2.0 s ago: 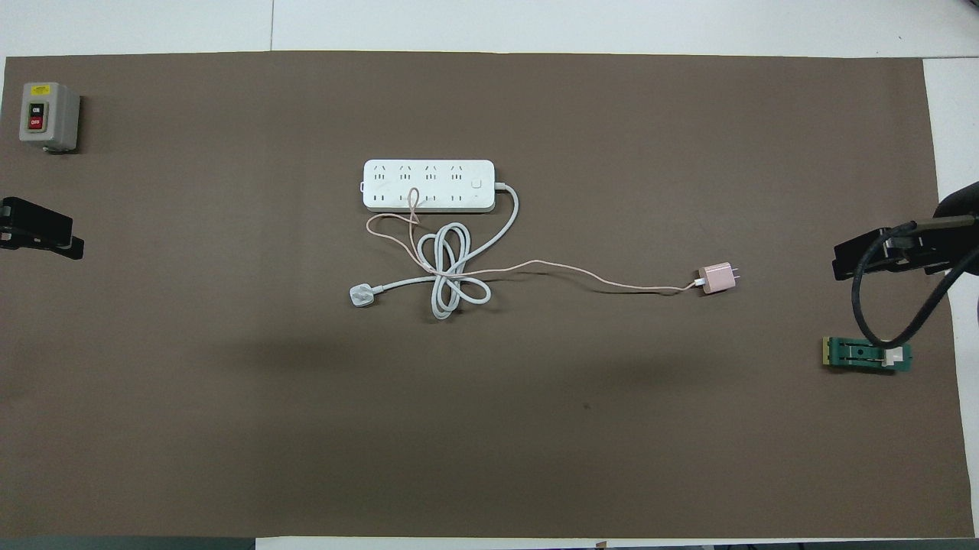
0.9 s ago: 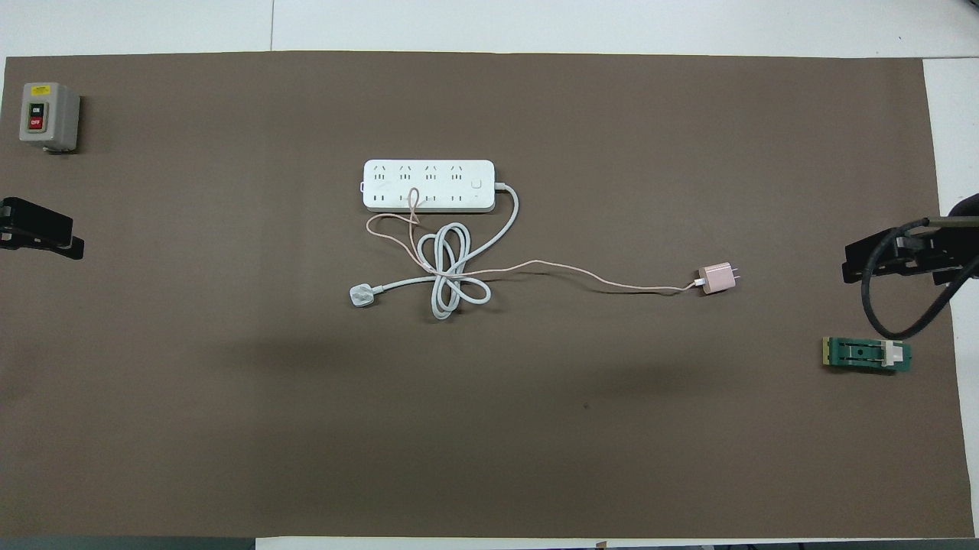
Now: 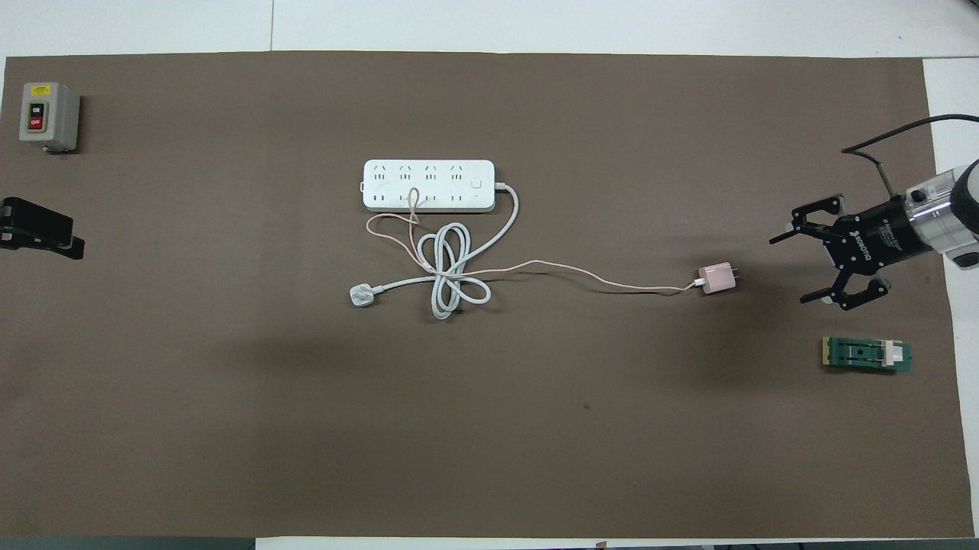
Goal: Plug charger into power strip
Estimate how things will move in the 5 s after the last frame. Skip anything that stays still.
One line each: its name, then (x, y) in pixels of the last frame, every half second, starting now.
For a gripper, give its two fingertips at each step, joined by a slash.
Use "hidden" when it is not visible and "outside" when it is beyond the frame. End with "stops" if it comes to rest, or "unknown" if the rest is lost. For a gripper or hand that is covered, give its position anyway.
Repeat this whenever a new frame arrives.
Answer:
pink charger with cable: (717, 278) (717, 278) (716, 281) (717, 285) (717, 286) (716, 290) (673, 254) (564, 205) (447, 195) (416, 200) (409, 208)
robot's left gripper: (73, 250)/outside (76, 251)/outside (106, 235)/(32, 244) (136, 222)/(79, 237) (180, 200)/(142, 221) (223, 195)/(199, 221) (256, 173)/(247, 201) (282, 154)/(284, 189) (342, 159)/(345, 186) (344, 160)/(348, 182) (368, 182)/(377, 202)
robot's right gripper: (802, 296)/(772, 243) (753, 307)/(732, 257) (733, 317)/(714, 268) (734, 322)/(713, 273) (723, 317)/(708, 268) (715, 305)/(707, 276) (691, 284)/(684, 258) (573, 219)/(569, 188) (440, 213)/(442, 180) (414, 218)/(417, 185) (411, 227)/(413, 194)

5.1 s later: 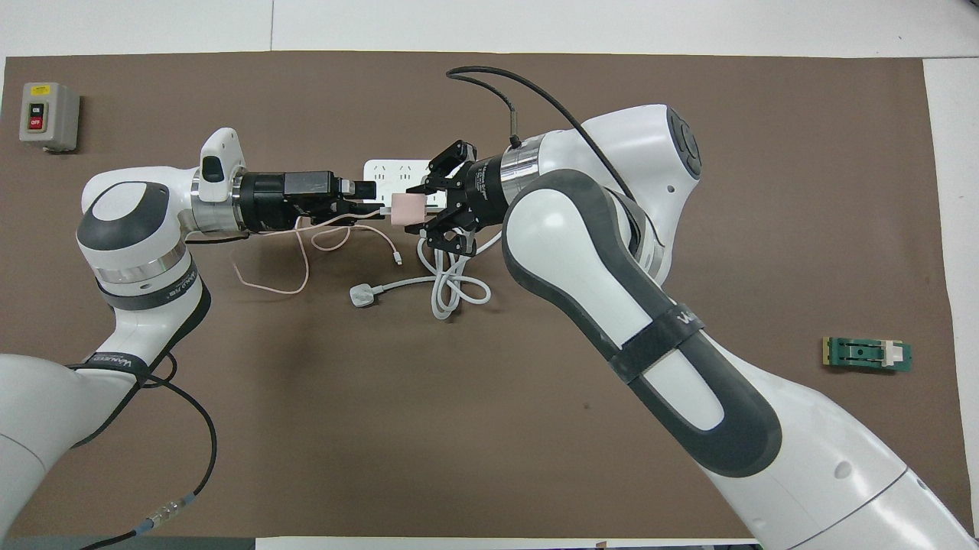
pink charger with cable: (408, 209) (407, 208) (407, 208) (407, 207) (407, 206) (403, 204) (361, 192) (301, 173) (288, 163) (296, 148) (336, 154)
robot's left gripper: (373, 187)/(381, 207) (383, 192)/(394, 213) (402, 199)/(414, 220) (401, 197)/(412, 219) (410, 201)/(415, 213) (412, 203)/(415, 210) (369, 195)/(370, 202) (307, 177)/(302, 179) (290, 169)/(281, 167) (298, 162)/(287, 150) (343, 160)/(335, 144)
robot's right gripper: (410, 228)/(411, 195) (409, 226)/(409, 193) (408, 226)/(409, 193) (408, 226)/(409, 193) (408, 225)/(408, 192) (408, 225)/(409, 189) (419, 229)/(421, 163) (517, 195)/(515, 122) (646, 221)/(609, 153) (761, 209)/(691, 190) (872, 232)/(791, 233)

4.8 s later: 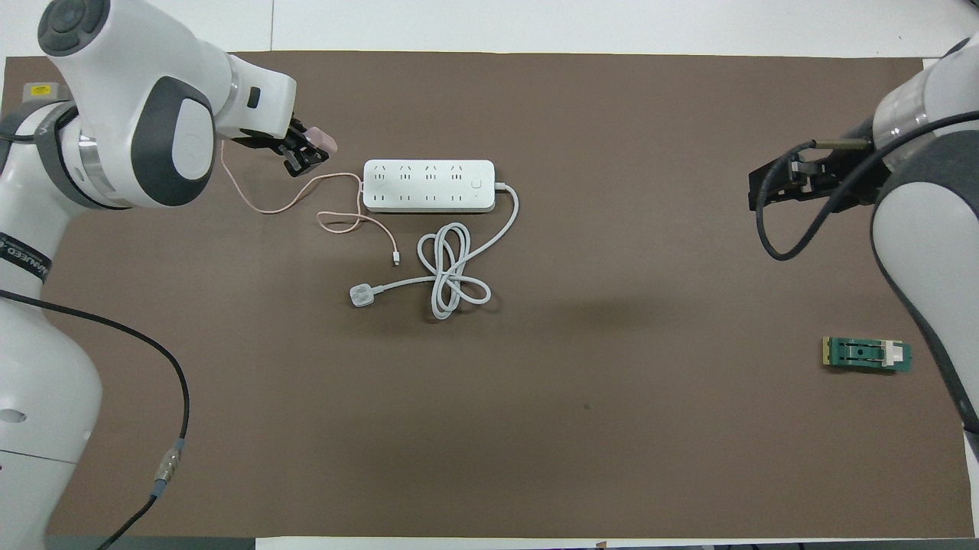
pink charger with cable: (320, 144) (352, 163) hidden hidden hidden hidden hidden hidden hidden hidden hidden
robot's left gripper: (321, 157)/(312, 141) (351, 174)/(345, 158) (361, 185)/(355, 168) (364, 185)/(359, 168) (373, 189)/(369, 171) (366, 191)/(363, 174) (367, 196)/(364, 179) (369, 199)/(366, 182) stops
robot's right gripper: (831, 203)/(755, 201) (891, 248)/(809, 256) (896, 249)/(813, 257) (898, 242)/(816, 249) stops

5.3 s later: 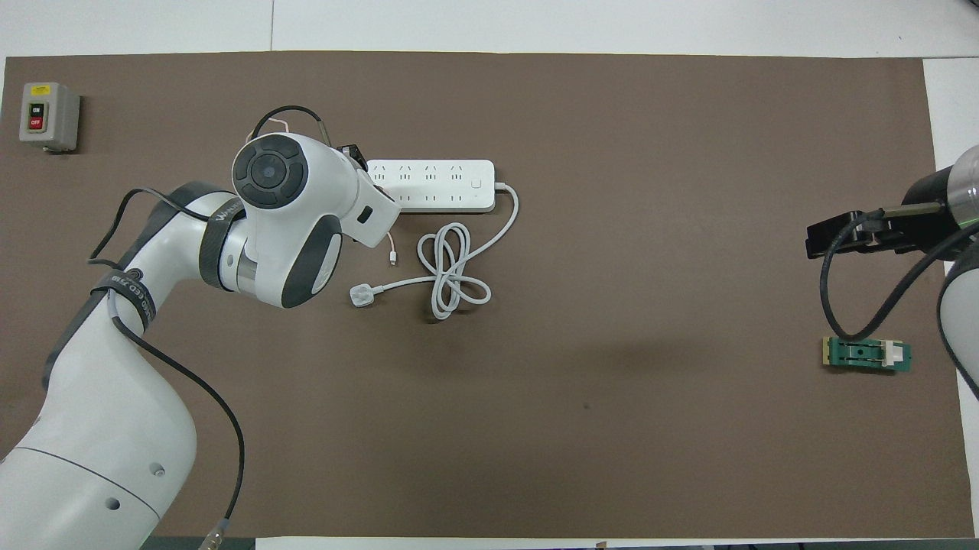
robot's left gripper: (373, 205)/(370, 188) (373, 206)/(371, 189) (372, 205)/(370, 188) (373, 205)/(370, 188) (373, 204)/(372, 187) (373, 203)/(373, 186) (373, 203)/(373, 187) (377, 203)/(377, 182) (373, 196)/(370, 142) (328, 169)/(308, 109) (209, 162)/(162, 108)

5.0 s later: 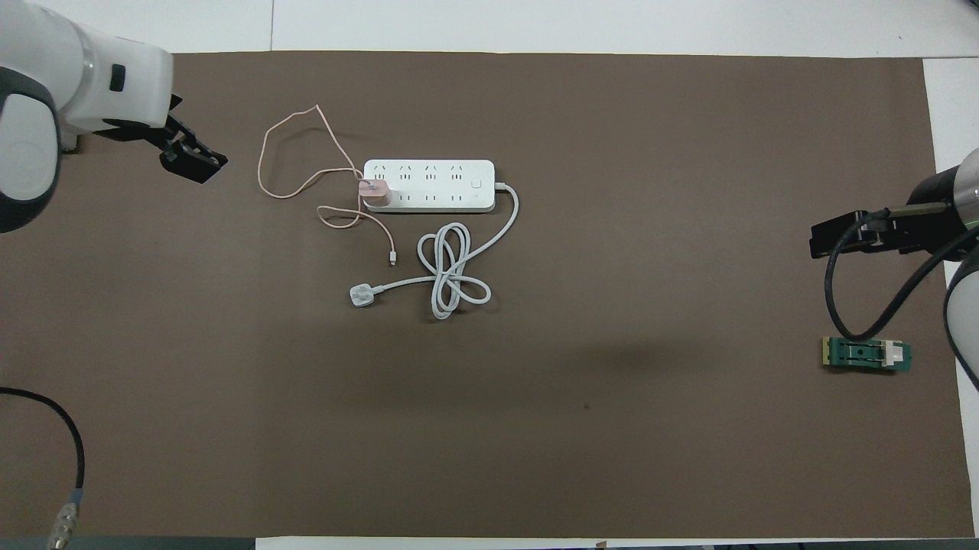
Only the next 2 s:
robot's left gripper: (216, 161)/(171, 105) (158, 176)/(92, 145) (111, 181)/(33, 170) (92, 221)/(14, 219) (85, 217)/(2, 220)

